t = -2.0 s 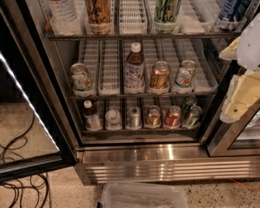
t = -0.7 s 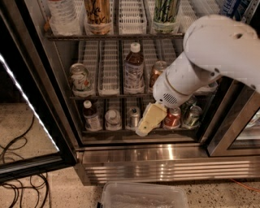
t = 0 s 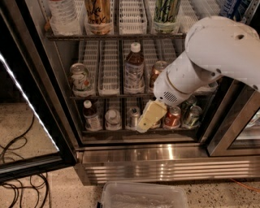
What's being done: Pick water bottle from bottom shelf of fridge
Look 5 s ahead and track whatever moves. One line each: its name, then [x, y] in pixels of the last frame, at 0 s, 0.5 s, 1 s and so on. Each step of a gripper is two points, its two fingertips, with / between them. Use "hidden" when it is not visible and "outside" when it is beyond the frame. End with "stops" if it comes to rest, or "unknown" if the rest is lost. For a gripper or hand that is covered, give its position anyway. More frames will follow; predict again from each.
robot gripper: [139, 130]/[158, 79] [124, 147]/[145, 99] [106, 173]/[128, 127] [89, 167]/[118, 122] [82, 168]/[113, 124] [78, 189]/[109, 152] [73, 206]/[100, 186] [76, 206]/[104, 189] [80, 206]/[112, 191] [89, 206]/[126, 192] [104, 205]/[149, 190]

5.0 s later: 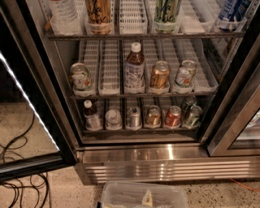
robot gripper: [104, 205]/[149, 190] [108, 198]/[154, 184] [109, 188]/[155, 175] [109, 169]/[154, 156] [104, 151]/[148, 138] [100, 148]/[143, 134] [93, 141]/[135, 128] [89, 138]/[132, 126] [89, 137]/[130, 125] [88, 136]/[129, 124] [88, 134]/[128, 123]

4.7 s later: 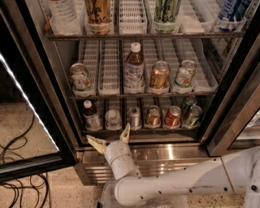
robot gripper: [87, 136]/[128, 124] [88, 134]/[128, 122] [88, 131]/[127, 120] [89, 130]/[126, 118] [90, 129]/[127, 118] [92, 129]/[127, 118] [94, 129]/[127, 118] [95, 129]/[126, 118] [96, 127]/[125, 118] [97, 126]/[125, 117] [96, 121]/[123, 114]

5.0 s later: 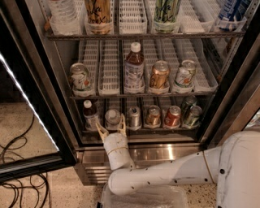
clear water bottle: [113, 119] [113, 119] [113, 119] [110, 119] [110, 118] [111, 117] [112, 113] [117, 112] [125, 114] [131, 115] [132, 114]
robot gripper: [96, 121]/[123, 114] [96, 119]/[123, 112] [96, 118]/[123, 110] [97, 116]/[120, 110] [99, 114]/[118, 110] [102, 112]/[117, 109] [103, 106]/[119, 104] [108, 104]/[124, 102] [116, 106]/[133, 104] [122, 107]/[140, 104] [123, 106]/[141, 103]

